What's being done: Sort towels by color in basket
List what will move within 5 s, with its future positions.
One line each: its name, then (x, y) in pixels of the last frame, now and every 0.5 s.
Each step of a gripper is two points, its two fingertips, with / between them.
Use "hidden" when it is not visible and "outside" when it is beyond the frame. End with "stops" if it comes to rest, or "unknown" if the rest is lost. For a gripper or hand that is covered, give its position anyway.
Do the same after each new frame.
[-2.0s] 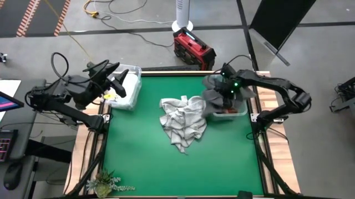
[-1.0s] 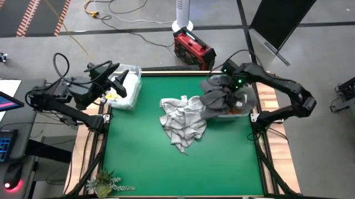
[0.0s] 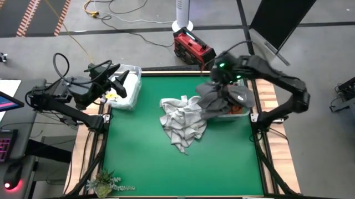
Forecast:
dark gray towel: (222, 98) (223, 99) (222, 88) (221, 84) (222, 89) (222, 94) (222, 97) stops
robot's right gripper: (213, 89)/(214, 79) (213, 98)/(211, 90) (211, 87)/(211, 86) (226, 50)/(226, 49) (242, 65)/(242, 64) (232, 80)/(232, 79) (225, 95)/(226, 95) (224, 102)/(224, 101) (227, 95)/(228, 88) (211, 95)/(211, 85) (212, 108)/(210, 100)

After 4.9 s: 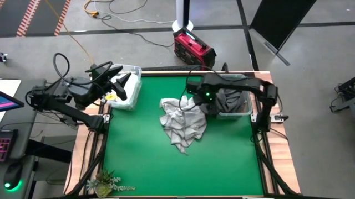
dark gray towel: (223, 99) (224, 99) (225, 99) (226, 99) (226, 98) (226, 98) (225, 96) (227, 95) stops
robot's right gripper: (212, 108)/(210, 100) (211, 101)/(211, 101) (209, 84)/(209, 82) (208, 114)/(204, 104) (210, 117)/(206, 107) (210, 110)/(208, 103) (210, 96)/(210, 96) (239, 87)/(239, 87) (242, 92)/(243, 92) (230, 100)/(231, 99) (228, 101)/(229, 99)

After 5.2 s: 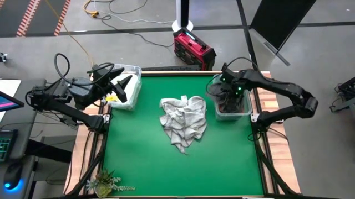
dark gray towel: (227, 97) (227, 97) (230, 97) (234, 98) stops
robot's right gripper: (230, 100)/(232, 95) (231, 94)/(234, 85) (220, 101)/(221, 93) (223, 101)/(224, 94) (220, 87)/(222, 79) (225, 93)/(227, 87) (225, 91)/(226, 87) (229, 83)/(230, 78) (235, 99)/(237, 96) (237, 99)/(239, 95) (228, 94)/(231, 92)

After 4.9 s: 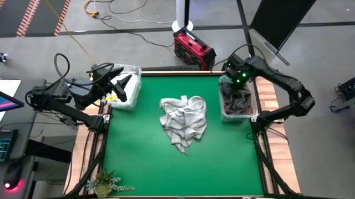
robot's right gripper: (231, 94)/(234, 92) (223, 101)/(225, 100) (226, 86)/(227, 85) (225, 79)/(226, 78) (217, 82)/(220, 77) (214, 82)/(218, 76) (225, 85)/(228, 81) (227, 89)/(230, 85) (225, 97)/(228, 93) (228, 88)/(231, 84) (218, 83)/(220, 79)

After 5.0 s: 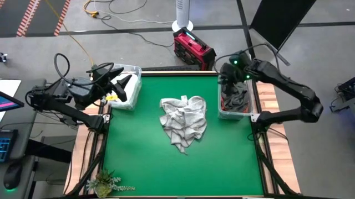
light gray towel: (183, 124) (183, 124) (183, 124) (183, 124) (183, 124) (177, 105) (159, 85) (123, 76) (119, 85) (123, 85) (123, 85)
robot's left gripper: (124, 69)/(131, 75) (131, 73)/(138, 79) (163, 101)/(168, 108) (180, 111)/(184, 117) (178, 124)/(181, 129) (176, 108)/(176, 108) (150, 65)/(150, 65) (112, 55)/(112, 55) (121, 76)/(121, 76) (136, 70)/(136, 70) (120, 72)/(120, 72)
robot's right gripper: (218, 83)/(220, 79) (197, 107)/(197, 102) (197, 93)/(198, 88) (208, 77)/(210, 72) (209, 80)/(211, 75) (208, 81)/(210, 76) (208, 82)/(210, 77) (208, 82)/(210, 77) (208, 82)/(210, 77) (207, 85)/(209, 80) (207, 85)/(209, 80)

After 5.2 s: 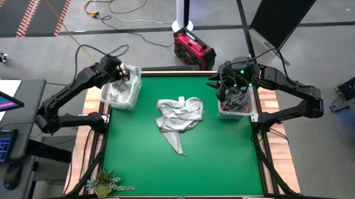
robot's left gripper: (117, 73)/(118, 73) (121, 99)/(122, 99) (120, 96)/(120, 96) (121, 84)/(121, 85) (126, 88)/(126, 90) (129, 86)/(129, 88) (131, 91)/(131, 92) (130, 91)/(132, 93) (129, 88)/(133, 91) (124, 83)/(131, 88) (122, 79)/(130, 84)

